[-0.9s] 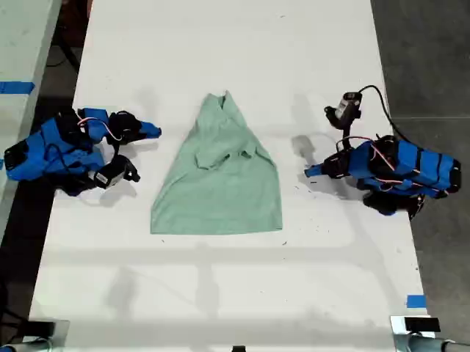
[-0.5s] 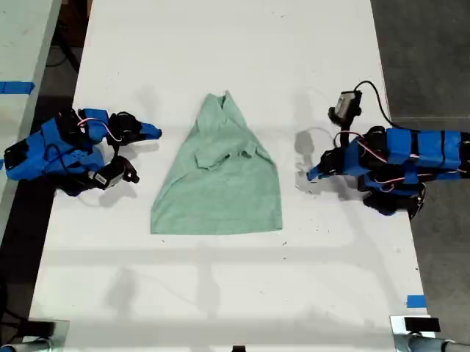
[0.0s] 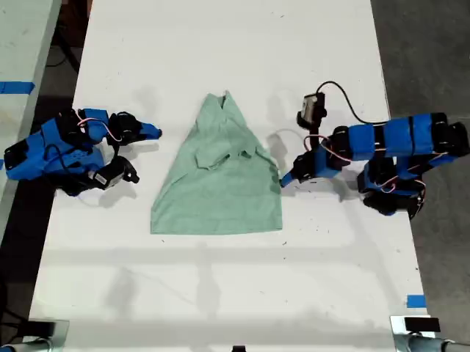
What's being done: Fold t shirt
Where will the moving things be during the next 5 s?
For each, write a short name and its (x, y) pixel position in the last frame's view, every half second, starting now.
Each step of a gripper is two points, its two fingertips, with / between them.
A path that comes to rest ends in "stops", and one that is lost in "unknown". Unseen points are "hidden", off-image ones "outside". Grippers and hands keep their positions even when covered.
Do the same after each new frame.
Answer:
green t-shirt: (220, 179) (222, 181) (228, 183) (214, 186) stops
robot's right gripper: (298, 179)/(286, 180) (275, 188)/(264, 189) (273, 181)/(272, 181) (235, 198)/(233, 198) (236, 192)/(220, 200) (289, 177)/(275, 180) (312, 183)/(311, 183) (313, 175)/(312, 175) (315, 168)/(314, 168) stops

